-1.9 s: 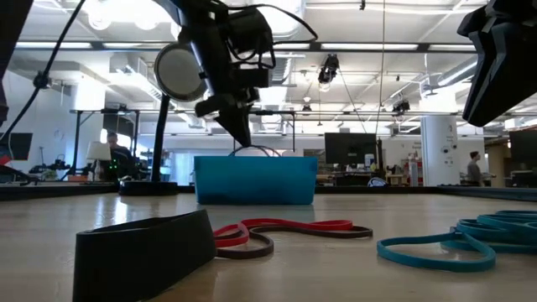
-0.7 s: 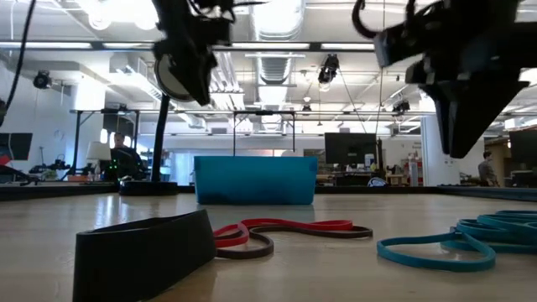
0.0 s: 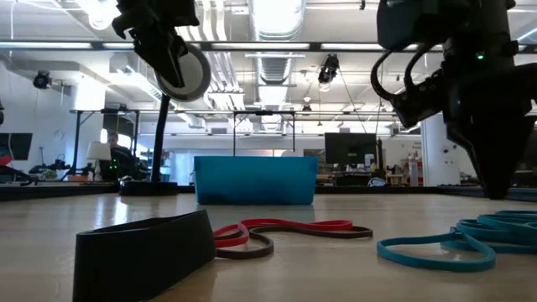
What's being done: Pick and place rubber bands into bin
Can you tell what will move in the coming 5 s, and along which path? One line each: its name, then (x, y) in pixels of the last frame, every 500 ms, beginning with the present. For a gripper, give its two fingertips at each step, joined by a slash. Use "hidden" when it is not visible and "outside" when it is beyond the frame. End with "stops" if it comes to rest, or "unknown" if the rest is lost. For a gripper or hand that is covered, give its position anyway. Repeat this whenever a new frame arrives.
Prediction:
teal rubber band: (522, 218) (522, 218) (523, 218) (509, 208) (466, 181) (338, 104) (292, 95) (286, 116) (281, 137) hidden hidden
robot's left gripper: (179, 86)/(176, 85) (185, 87)/(182, 86) (190, 85)/(188, 84) (195, 82)/(192, 81) (195, 82)/(192, 81) (195, 82)/(192, 82) (194, 83)/(192, 82) (194, 83)/(192, 82) (207, 75)/(205, 75) (212, 71)/(211, 70) (199, 85)/(191, 78)
robot's right gripper: (498, 199)/(494, 198) (526, 214)/(520, 211) outside outside (450, 177)/(450, 177) (330, 87)/(330, 87) (288, 73)/(288, 73) (277, 108)/(277, 108) (275, 124)/(275, 124) (267, 115)/(270, 119) (290, 132)/(288, 138)

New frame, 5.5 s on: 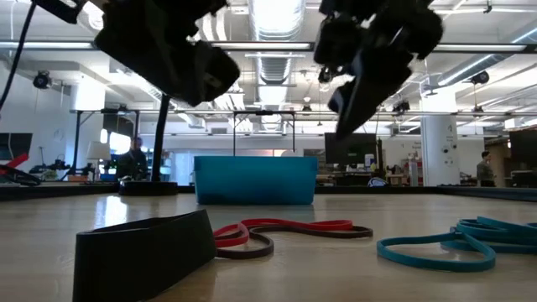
wide black rubber band: (143, 255) (143, 255) (143, 250) (139, 228) (135, 205) (142, 182) (190, 158) (237, 135) (259, 134) hidden hidden
robot's left gripper: (198, 108)/(179, 99) (215, 136)/(192, 129) (222, 142)/(191, 133) (226, 199)/(195, 196) (215, 246)/(182, 247) (209, 188)/(209, 187) (263, 106)/(263, 106) (260, 118)/(260, 118) (262, 137)/(262, 137) (261, 142)/(260, 143) (249, 121)/(248, 121)
robot's right gripper: (345, 126)/(336, 139) (436, 147)/(419, 160) (471, 203)/(457, 205) (474, 215)/(462, 214) (469, 214)/(458, 213) (465, 214)/(454, 213) (454, 213)/(445, 211) (432, 207)/(426, 206) (422, 204)/(417, 202) (422, 204)/(417, 202) (397, 148)/(391, 155)

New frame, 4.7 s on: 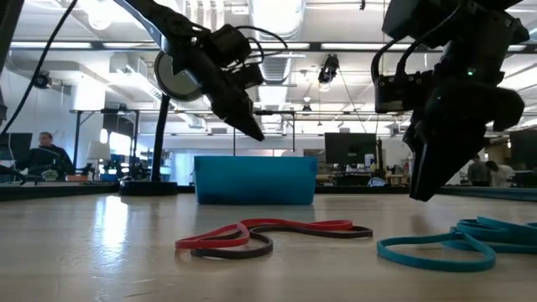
teal rubber band: (450, 245) (450, 245) (450, 245) (450, 245) (450, 245) (448, 246) (449, 247) (451, 246) (455, 238) (416, 195) (365, 149)
robot's left gripper: (259, 138)/(258, 139) (231, 116)/(229, 115) (186, 119)/(179, 115) (168, 116)/(159, 111) (162, 126)/(153, 121) (165, 125)/(156, 119) (172, 122)/(163, 116) stops
robot's right gripper: (420, 201)/(414, 200) (400, 100)/(390, 116) (444, 117)/(426, 136) (423, 107)/(407, 129) (460, 122)/(436, 143) (501, 228)/(464, 230) (518, 247)/(484, 242) (509, 262)/(481, 253) (469, 243)/(469, 243) (418, 176)/(418, 176) (377, 106)/(377, 106)

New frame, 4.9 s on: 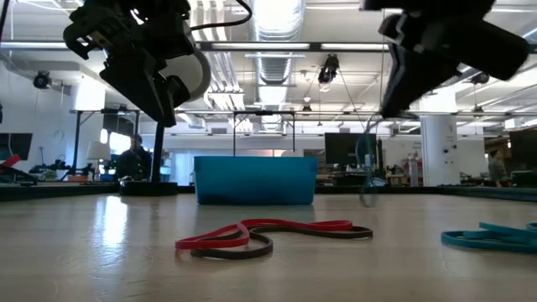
teal rubber band: (375, 154) (325, 126) (281, 111) (263, 125) (262, 140) hidden hidden hidden hidden hidden hidden
robot's left gripper: (171, 125)/(162, 119) (172, 125)/(163, 119) (172, 124)/(163, 119) (172, 124)/(162, 119) (173, 124)/(162, 119) (173, 123)/(163, 118) (173, 123)/(163, 118) (188, 113)/(179, 107) (199, 106)/(193, 100) (196, 109)/(192, 100) (189, 117)/(184, 110)
robot's right gripper: (386, 118)/(386, 118) (332, 77)/(332, 77) (292, 82)/(292, 82) (265, 101)/(265, 101) (269, 119)/(269, 119) (259, 117)/(261, 117) (257, 118)/(263, 118) (257, 117)/(264, 118) (251, 108)/(258, 110) (251, 109)/(257, 112) (253, 112)/(258, 114)

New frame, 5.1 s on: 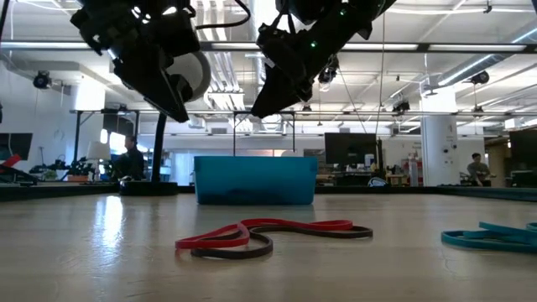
red rubber band: (263, 232) (263, 232) (263, 232) (263, 232) (263, 232) (263, 232) (263, 232) (264, 231) (270, 214) (308, 194) (329, 162)
dark brown rubber band: (279, 240) (279, 240) (279, 240) (279, 240) (279, 240) (279, 240) (279, 240) (279, 234) (282, 225) (290, 220) (303, 211)
robot's left gripper: (185, 120)/(179, 113) (160, 163)/(149, 162) (164, 156)/(154, 153) (180, 104)/(164, 95) (174, 102)/(156, 94) (173, 103)/(155, 96) (173, 104)/(155, 96) (172, 107)/(153, 100) stops
robot's right gripper: (254, 114)/(259, 116) (249, 109)/(255, 113) (246, 95)/(249, 99) (300, 70)/(294, 85) (291, 88)/(284, 107) (293, 200)/(290, 200) (290, 208)/(287, 208) (296, 229)/(294, 228) (297, 188)/(297, 188) (287, 75)/(287, 75) (337, 128)/(337, 128)

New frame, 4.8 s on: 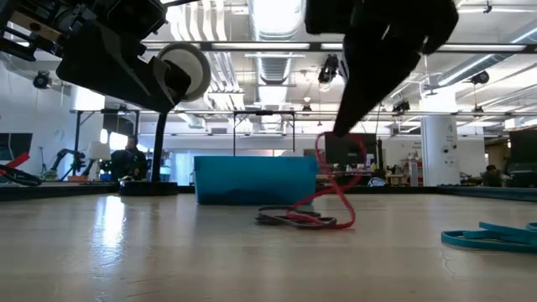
red rubber band: (331, 182) (327, 132) (324, 81) (340, 107) (368, 158) (391, 199) (390, 203) (386, 208) (386, 208) (386, 209) (382, 198)
dark brown rubber band: (295, 217) (314, 202) (333, 188) (345, 192) (357, 208) (368, 221) stops
robot's right gripper: (334, 130)/(334, 130) (308, 43)/(308, 43) (319, 6)/(319, 6) (326, 36)/(326, 36) (368, 123)/(368, 123) (410, 181)/(410, 181) (394, 178)/(396, 177) (401, 191)/(400, 187) (406, 214)/(401, 210) (420, 238)/(418, 237) (393, 203)/(393, 203)

